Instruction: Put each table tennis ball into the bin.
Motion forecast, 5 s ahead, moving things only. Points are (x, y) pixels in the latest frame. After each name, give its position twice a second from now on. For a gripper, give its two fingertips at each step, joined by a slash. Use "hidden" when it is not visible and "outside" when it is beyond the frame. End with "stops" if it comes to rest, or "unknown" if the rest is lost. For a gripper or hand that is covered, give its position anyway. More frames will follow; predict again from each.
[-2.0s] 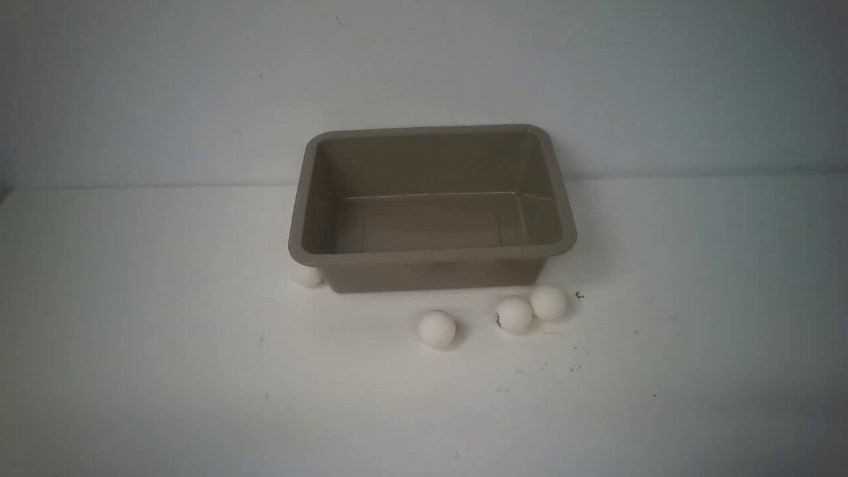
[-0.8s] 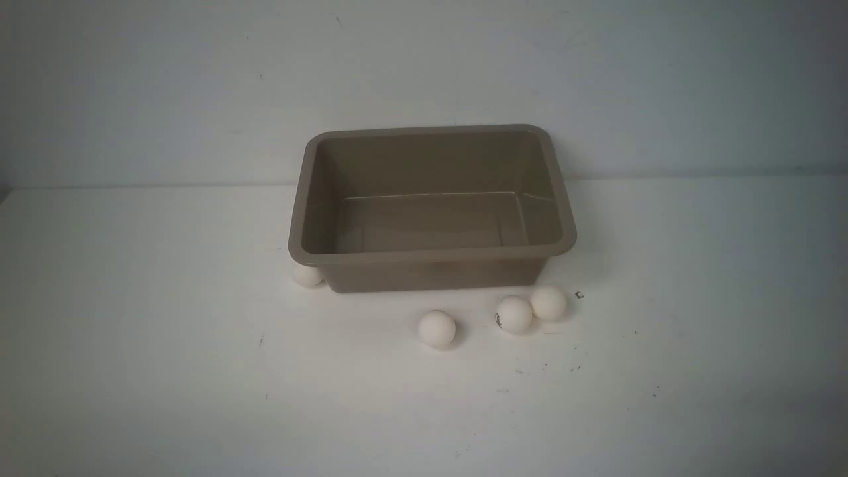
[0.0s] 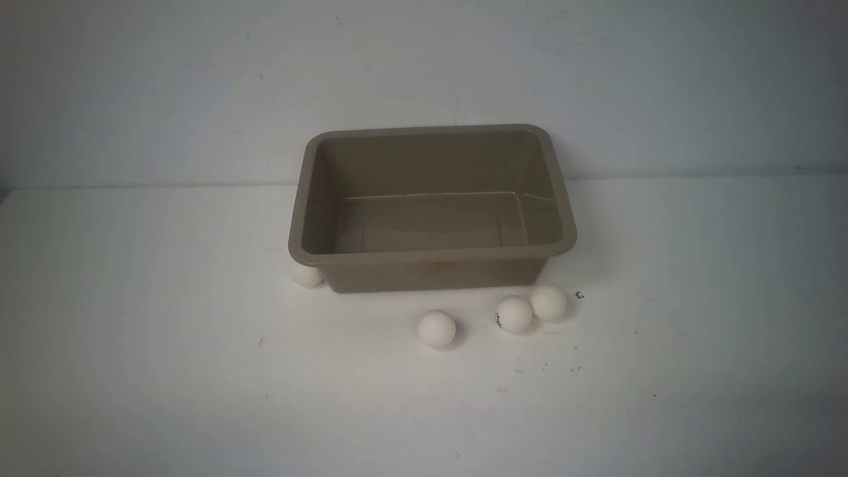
robot's left gripper: outside outside outside outside outside outside outside outside/(30, 412) outside/(16, 397) outside/(17, 427) (52, 373)/(129, 401)
robot's right gripper: outside outside outside outside outside outside outside outside outside outside (817, 351)/outside

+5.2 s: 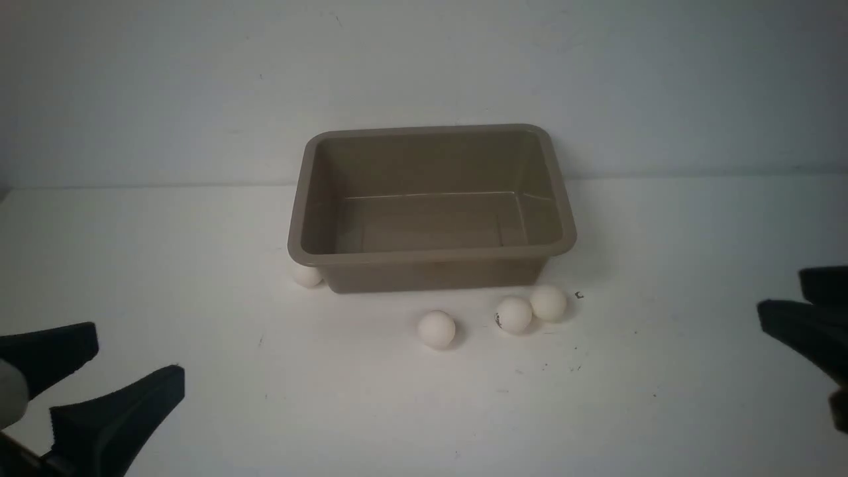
white table tennis ball: (549, 303) (549, 303) (549, 303) (549, 303) (549, 303) (549, 303) (549, 303) (550, 303) (555, 302) hidden (537, 188)
robot's left gripper: (92, 342)/(163, 378) (120, 331)/(186, 366) (129, 341)/(193, 378) (141, 358)/(202, 397) stops
robot's right gripper: (767, 315)/(801, 288) (670, 295)/(697, 273) (594, 262)/(620, 247) (557, 289)/(582, 275) (550, 301)/(574, 287) (542, 304)/(566, 292) (538, 299)/(563, 287) (534, 300)/(558, 290) (559, 311)/(583, 298) (602, 231)/(629, 213) (519, 180)/(541, 167)

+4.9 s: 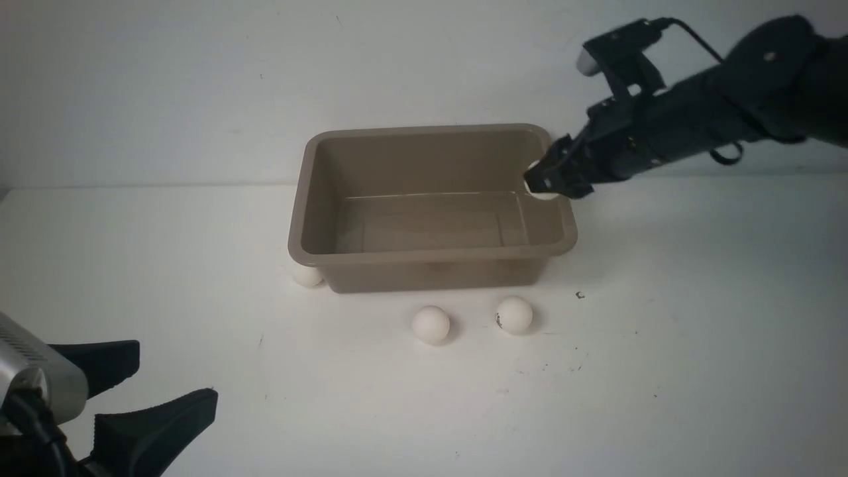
white table tennis ball: (542, 180) (516, 218) (506, 219) (507, 198) (509, 189) stops
robot's right gripper: (530, 181)/(554, 168) (505, 177)/(538, 160) (587, 82)/(630, 55) (629, 208)/(673, 186) (566, 272)/(607, 257) (518, 284)/(559, 260) (499, 312)/(540, 290) (496, 324)/(538, 305) (493, 321)/(536, 304) (482, 308)/(524, 291) (477, 317)/(518, 300)

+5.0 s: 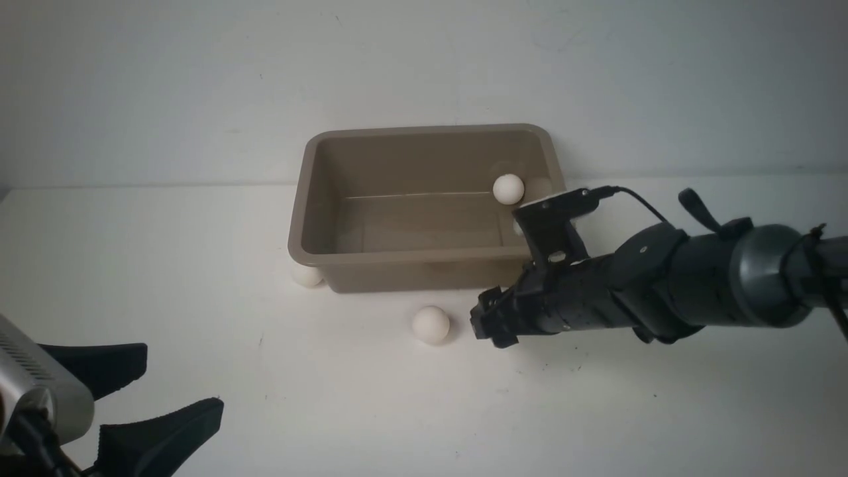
white table tennis ball: hidden hidden (480, 297) (477, 301) (472, 304) (467, 304) (464, 305) (460, 307) (454, 302) stops
robot's left gripper: (148, 361)/(208, 406) (148, 361)/(208, 406) (148, 361)/(208, 407) (149, 361)/(208, 408) (146, 356)/(206, 404) (148, 355)/(208, 401) (250, 365)/(287, 400) (292, 403)/(327, 443) (345, 346)/(381, 376) (389, 337)/(424, 361) (407, 315)/(444, 339)
robot's right gripper: (477, 316)/(518, 299) (486, 318)/(524, 302) (505, 314)/(505, 314) (520, 313)/(521, 313) (498, 333)/(499, 333) (572, 261)/(604, 235) (589, 250)/(640, 217) stops

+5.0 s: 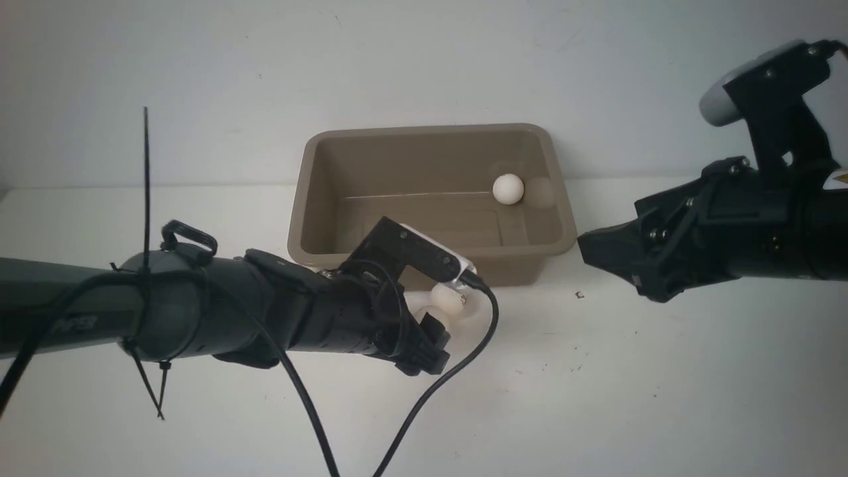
white table tennis ball: (449, 298) (449, 299) hidden hidden (463, 314) stops
white table tennis ball: (431, 325) (426, 312) (446, 310) (448, 278) (397, 188) (405, 209) (407, 196) (397, 200) (402, 199) stops
robot's left gripper: (407, 315)/(444, 339) (422, 312)/(458, 337) (432, 320)/(454, 334) (479, 288)/(504, 309) (379, 184)/(401, 201) (391, 185)/(430, 216) (406, 246)/(443, 280) (304, 147)/(355, 184) (312, 266)/(358, 307) (328, 265)/(373, 309) (470, 401)/(502, 471)
robot's right gripper: (587, 247)/(634, 217) (588, 246)/(635, 214) (588, 246)/(634, 214) (589, 244)/(635, 211) (587, 242)/(633, 211) (586, 242)/(632, 210) (576, 265)/(620, 233) (525, 308)/(568, 277) stops

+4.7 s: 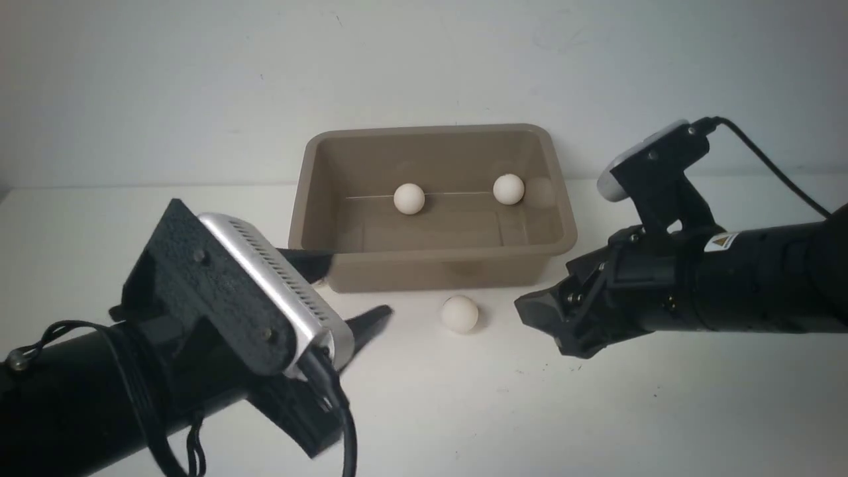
white table tennis ball: (460, 314) (459, 314) (458, 314) (458, 314) (458, 314) (458, 314) (458, 314) hidden (457, 315) (454, 311) (473, 289)
robot's left gripper: (410, 292)/(451, 349) (407, 470)/outside (198, 248)/(246, 287) (87, 138)/(149, 173) (85, 138)/(147, 173) (89, 139)/(151, 173) (89, 139)/(151, 173) (89, 139)/(151, 173) (89, 139)/(151, 173) (88, 135)/(149, 170) (85, 132)/(148, 167)
robot's right gripper: (525, 308)/(568, 276) (526, 307)/(568, 275) (520, 299)/(565, 269) (467, 304)/(516, 282) (472, 331)/(521, 312) (440, 322)/(487, 304) (429, 333)/(474, 317) (429, 313)/(474, 299) (434, 329)/(470, 317) (434, 335)/(464, 321) (454, 277)/(487, 257)

